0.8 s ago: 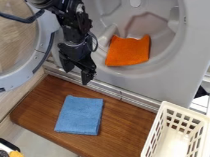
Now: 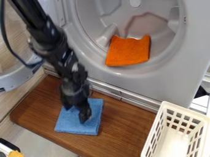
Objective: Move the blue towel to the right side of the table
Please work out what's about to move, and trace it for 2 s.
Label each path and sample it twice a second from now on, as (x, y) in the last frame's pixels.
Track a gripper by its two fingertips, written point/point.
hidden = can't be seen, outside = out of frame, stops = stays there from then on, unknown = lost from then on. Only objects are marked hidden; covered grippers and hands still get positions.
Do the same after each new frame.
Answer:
blue towel: (80, 116) (82, 115) (98, 121) (125, 130) (129, 129)
black robot gripper: (67, 109)/(83, 123) (72, 111)/(86, 125) (89, 115)/(103, 130) (114, 119)/(129, 136) (120, 110)/(136, 128)

